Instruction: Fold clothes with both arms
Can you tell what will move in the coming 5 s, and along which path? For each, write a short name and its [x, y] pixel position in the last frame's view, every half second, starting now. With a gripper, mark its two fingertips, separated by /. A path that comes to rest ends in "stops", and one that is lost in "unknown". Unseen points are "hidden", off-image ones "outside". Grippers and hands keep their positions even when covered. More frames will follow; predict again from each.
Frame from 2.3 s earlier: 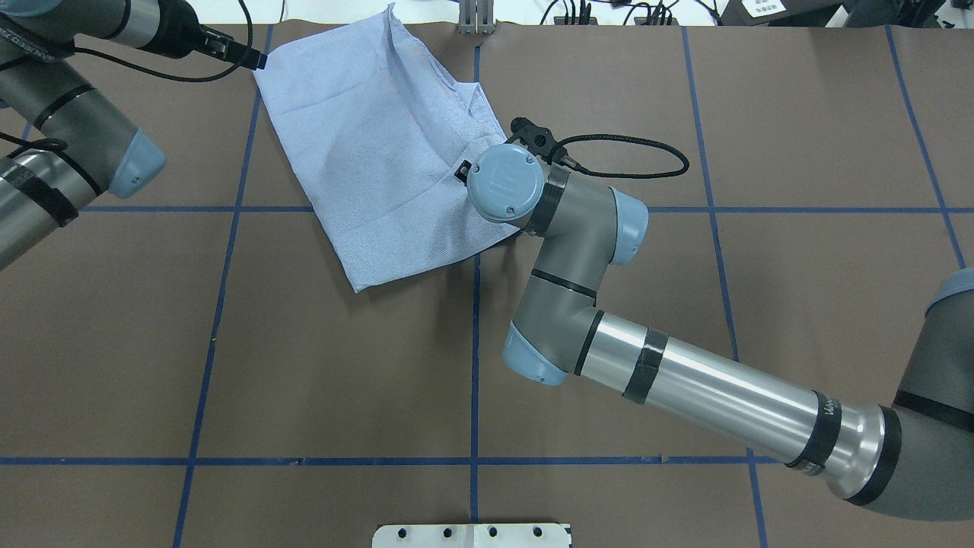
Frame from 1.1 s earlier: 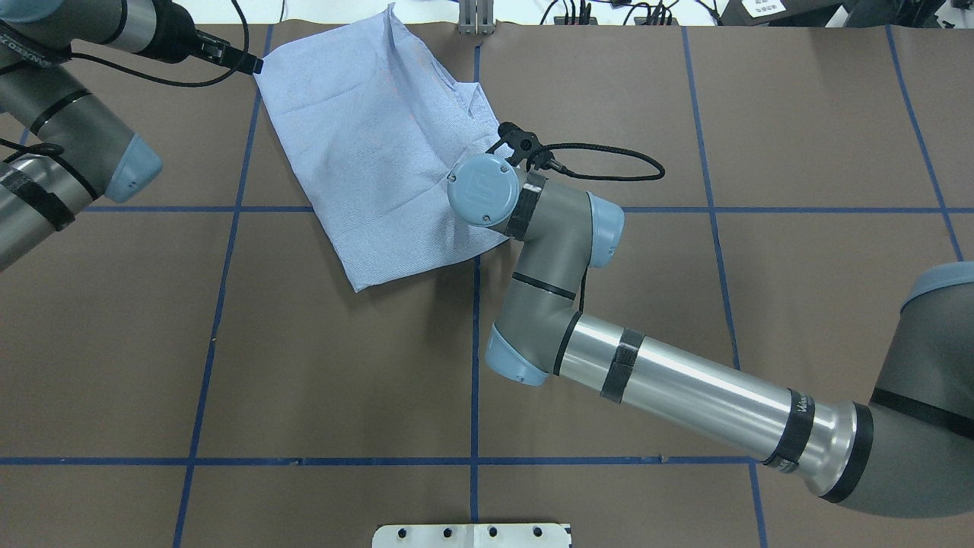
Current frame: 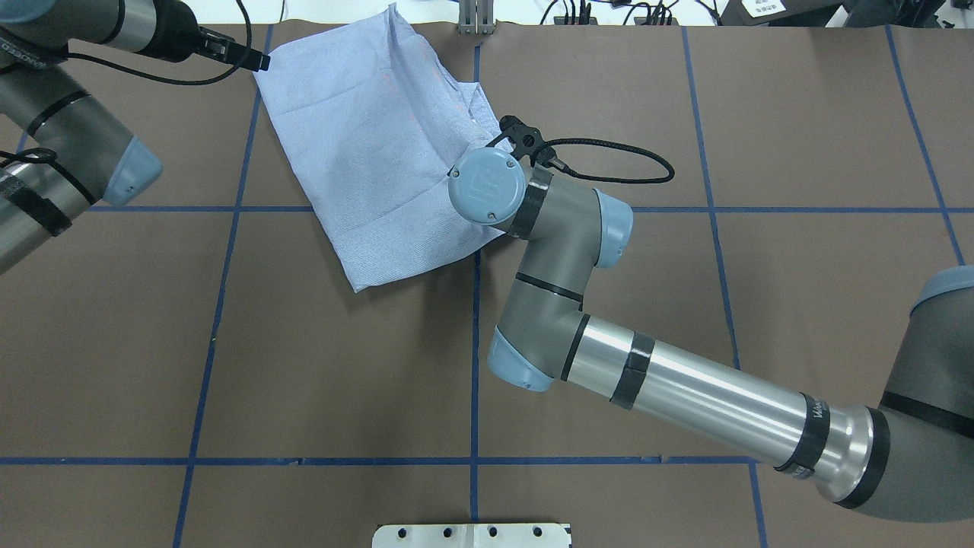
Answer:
light blue striped shirt: [388, 152] [400, 172] [428, 222] [433, 234] [438, 245] stops
robot's left gripper: [222, 44]/[268, 64] [226, 45]/[272, 62] [230, 55]/[276, 71] [268, 120]/[313, 130] [289, 215]/[336, 223] [298, 311]/[347, 308] [324, 355]/[368, 344] [341, 359]/[379, 348] [354, 371]/[388, 362] [371, 371]/[387, 367] [384, 368]/[385, 368]
robot's right gripper: [486, 199]/[486, 199] [495, 239]/[495, 239] [498, 312]/[498, 312] [504, 324]/[517, 332] [498, 277]/[546, 304] [517, 256]/[571, 285] [520, 254]/[573, 283] [520, 255]/[573, 284] [519, 255]/[573, 284] [520, 259]/[572, 288] [522, 280]/[569, 315]

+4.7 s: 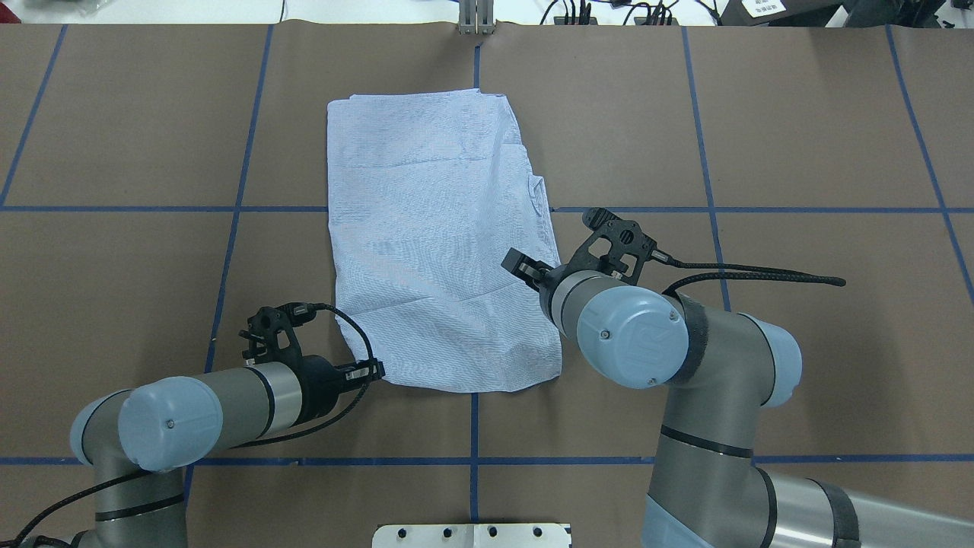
light blue striped shirt: [438, 245] [438, 245] [438, 245] [438, 245] [438, 245] [438, 245] [438, 246] [455, 278] [476, 315] [472, 306] [469, 284]
robot's left gripper: [380, 369]/[385, 367] [385, 368]/[385, 367] [386, 367]/[386, 367] [386, 366]/[386, 366] [385, 367]/[386, 367] [386, 367]/[386, 366] [393, 366]/[393, 366] [404, 368]/[405, 368] [398, 391]/[398, 391] [421, 322]/[422, 322] [419, 215]/[420, 215]
robot's right gripper: [520, 266]/[571, 296] [523, 290]/[568, 325] [518, 316]/[562, 350] [507, 320]/[551, 355] [501, 319]/[539, 354] [507, 331]/[514, 339] [506, 326]/[507, 327] [532, 357]/[532, 358] [563, 384]/[563, 385] [530, 286]/[531, 287] [517, 219]/[517, 220]

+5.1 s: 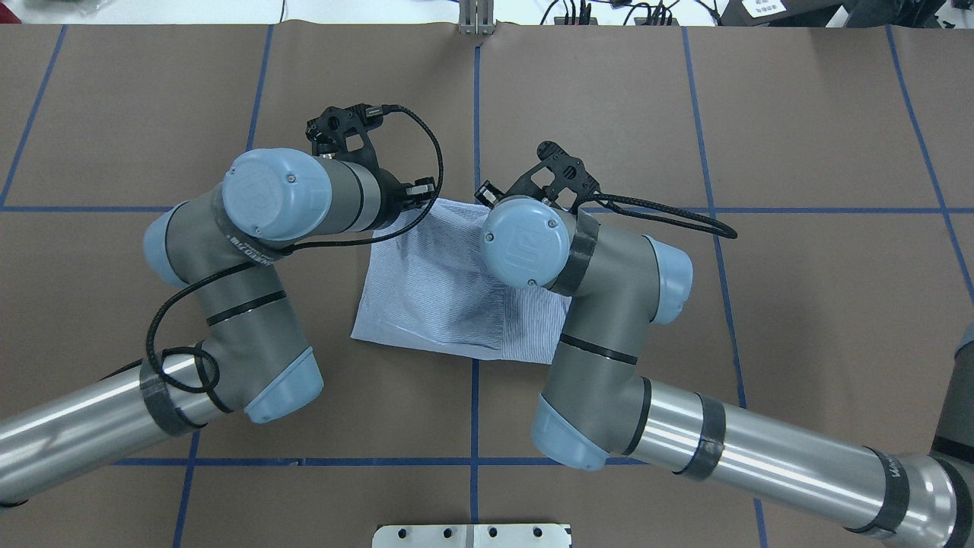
robot's left gripper: [417, 201]/[417, 201] [403, 190]/[416, 189] [370, 176]/[416, 179] [288, 166]/[341, 182] [130, 160]/[184, 190] outside outside outside outside outside outside
robot's right gripper: [514, 214]/[515, 215] [518, 212]/[520, 213] [510, 176]/[553, 196] [604, 147]/[667, 161] [784, 141]/[851, 138] outside outside outside stops

